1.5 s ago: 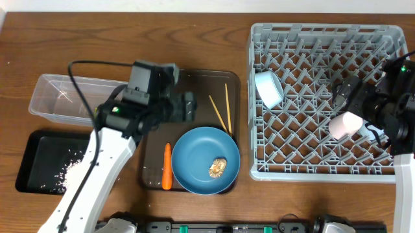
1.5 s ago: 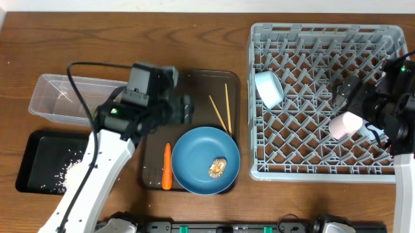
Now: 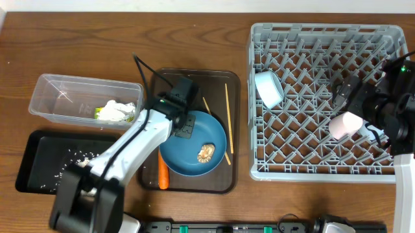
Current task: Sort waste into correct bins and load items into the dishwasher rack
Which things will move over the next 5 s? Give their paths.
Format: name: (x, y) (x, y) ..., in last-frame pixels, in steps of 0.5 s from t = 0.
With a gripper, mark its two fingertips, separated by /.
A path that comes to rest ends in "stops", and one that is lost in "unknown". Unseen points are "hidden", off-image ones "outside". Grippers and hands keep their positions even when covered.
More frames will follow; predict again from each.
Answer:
blue plate: (193, 143) (193, 143) (194, 146) (197, 152) (197, 155) (197, 155) (194, 155) (184, 152) (180, 152) (178, 150) (182, 147)
brown food scrap: (206, 153) (206, 153) (207, 157) (210, 165) (211, 169) (210, 170) (207, 169) (198, 164) (194, 164) (193, 163) (196, 161)
orange carrot: (163, 166) (163, 166) (163, 166) (163, 166) (163, 166) (163, 166) (161, 167) (153, 168) stops
left gripper: (193, 126)/(178, 122) (197, 159)/(181, 152) (208, 174)/(194, 166) (212, 174)/(199, 167) (218, 170)/(204, 165) (228, 163)/(214, 160) (231, 155)/(217, 153) (219, 144)/(208, 143) (216, 147)/(205, 144) (216, 155)/(204, 150) (219, 159)/(208, 154)

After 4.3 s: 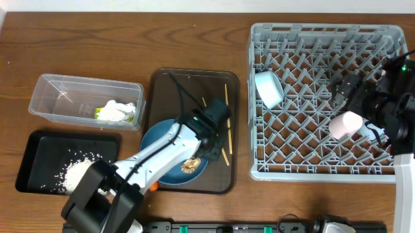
blue plate: (175, 151) (182, 148) (181, 145) (183, 138) (185, 120) (149, 121) (88, 134) (60, 134) (56, 136) (54, 136) (62, 139)
brown food scrap: (191, 164) (196, 161) hidden hidden hidden hidden (68, 157) (68, 151) (69, 152) (67, 156) (77, 164)
left gripper: (214, 151)/(202, 148) (219, 159)/(207, 154) (219, 159)/(208, 153) (218, 153)/(211, 150) (219, 142)/(213, 139) (178, 134)/(172, 133) (109, 128)/(104, 130) (71, 116)/(68, 121) (63, 122)/(60, 126) (60, 127)/(57, 130) (67, 129)/(64, 133)

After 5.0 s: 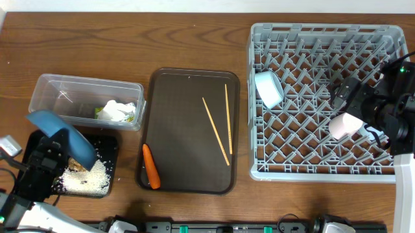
blue plate: (62, 139) (132, 70) (218, 62) (305, 55) (300, 66) (301, 69) (306, 75) (307, 79) (303, 81) (292, 85) (282, 91)
left gripper: (67, 129)/(64, 133) (138, 83)/(135, 89) (223, 75)/(220, 79) (307, 66)/(305, 70) (308, 66)/(306, 70) (310, 68)/(307, 72) (316, 73)/(313, 77) (319, 77)/(316, 81) (322, 78)/(320, 83) (302, 70)/(298, 76) (276, 64)/(272, 71)
right gripper: (332, 105)/(334, 83) (333, 99)/(336, 78) (352, 106)/(352, 88) (372, 112)/(368, 98) (372, 112)/(368, 99) (371, 113)/(368, 99) (370, 113)/(367, 100) stops

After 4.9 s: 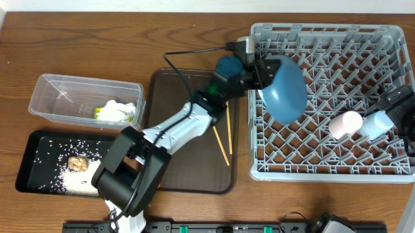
blue plate: (283, 89) (276, 100) (274, 103) stops
orange carrot: (151, 167) (151, 167) (151, 167) (151, 167) (151, 167) (153, 169) (139, 164) (96, 162) (87, 165) (93, 155) (93, 155)
left gripper: (280, 61)/(276, 69) (261, 72)/(256, 83) (222, 106)/(209, 111) (186, 140)/(164, 138) (169, 157)/(145, 153) (161, 163)/(145, 163) (145, 158)/(133, 163) (96, 155)/(92, 166) (84, 157)/(81, 170) (106, 114)/(115, 131) (127, 114)/(134, 135)
right gripper: (368, 115)/(366, 101) (368, 115)/(366, 101) (355, 112)/(352, 95) (343, 108)/(340, 88) (342, 105)/(339, 85) (341, 104)/(340, 84) (342, 104)/(341, 83) (342, 104)/(341, 83) (342, 104)/(341, 83) (324, 105)/(316, 82) (252, 115)/(259, 104)

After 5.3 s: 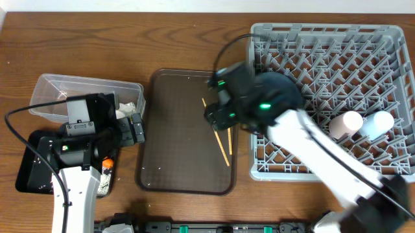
wooden chopstick: (216, 131) (215, 132) (212, 134) (233, 119) (313, 86) (320, 89) (314, 101) (315, 105) stops
wooden chopstick: (228, 119) (228, 119) (228, 119) (228, 119) (228, 119) (228, 119) (228, 119) (228, 119) (228, 119) (228, 119) (219, 117)
right gripper: (207, 122)/(223, 119) (205, 127)/(218, 123) (207, 129)/(213, 127) (228, 117)/(234, 115) (310, 88)/(316, 88) (317, 85)/(323, 85) (284, 94)/(286, 83) (235, 110)/(242, 99) (208, 121)/(221, 118) (218, 119)/(230, 117) (216, 115)/(222, 114)

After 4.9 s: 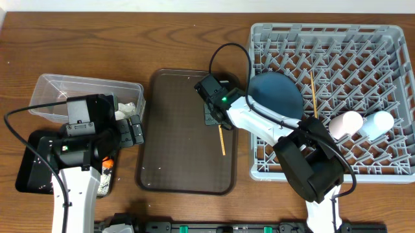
wooden chopstick: (219, 120) (218, 104) (326, 83) (315, 96) (314, 104) stops
right gripper: (216, 117)/(222, 116) (215, 106)/(221, 104) (323, 81)/(329, 82) (314, 85)/(320, 85) (303, 89)/(297, 70) (301, 111)/(286, 84) (309, 131)/(303, 100) (291, 137)/(324, 121) (288, 138)/(328, 127) stops

